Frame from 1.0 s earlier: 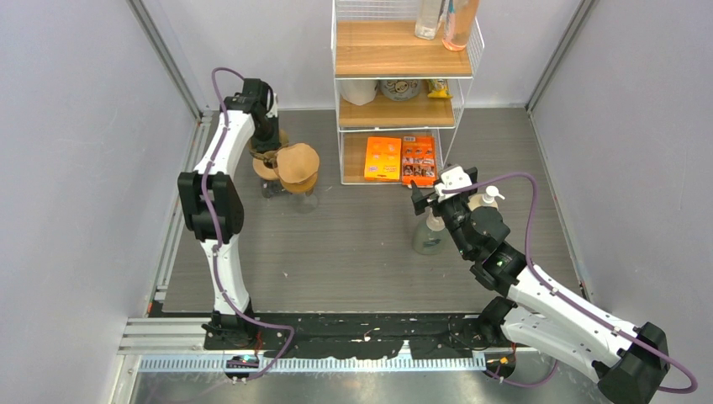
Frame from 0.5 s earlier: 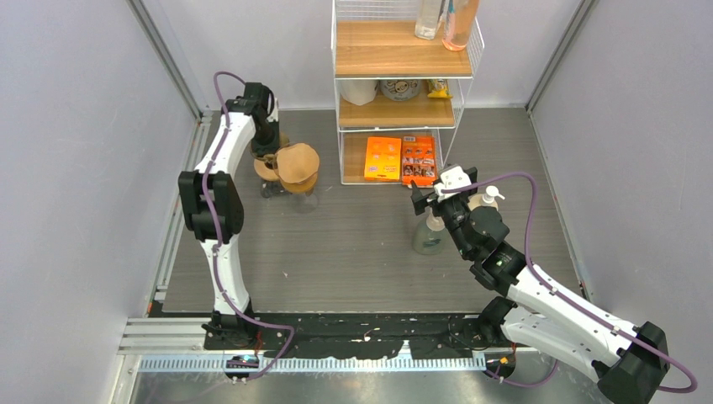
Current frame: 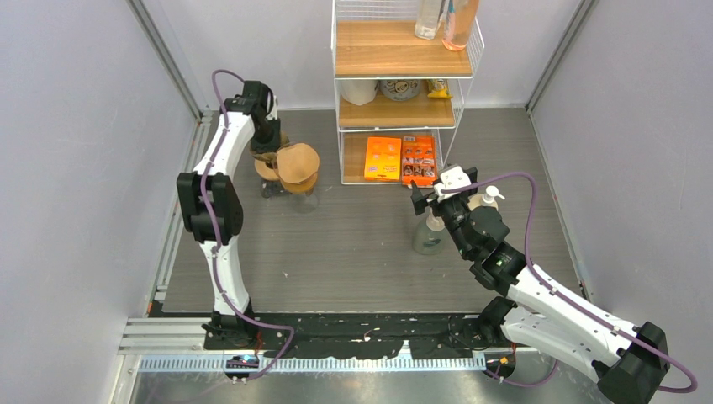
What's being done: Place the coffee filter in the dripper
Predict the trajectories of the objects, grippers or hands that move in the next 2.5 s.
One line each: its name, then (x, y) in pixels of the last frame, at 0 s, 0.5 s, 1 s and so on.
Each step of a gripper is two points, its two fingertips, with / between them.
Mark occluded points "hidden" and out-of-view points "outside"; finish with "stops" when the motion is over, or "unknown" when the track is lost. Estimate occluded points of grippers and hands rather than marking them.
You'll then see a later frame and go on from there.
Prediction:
robot's left gripper: (273, 159)/(280, 158) (273, 158)/(280, 157) (270, 149)/(278, 148) (247, 126)/(268, 124) (198, 193)/(232, 177) (194, 204)/(227, 184)
robot's right gripper: (412, 181)/(447, 165) (412, 181)/(447, 165) (411, 183)/(446, 166) (421, 174)/(458, 163) (505, 164)/(540, 182) (520, 168)/(552, 192)

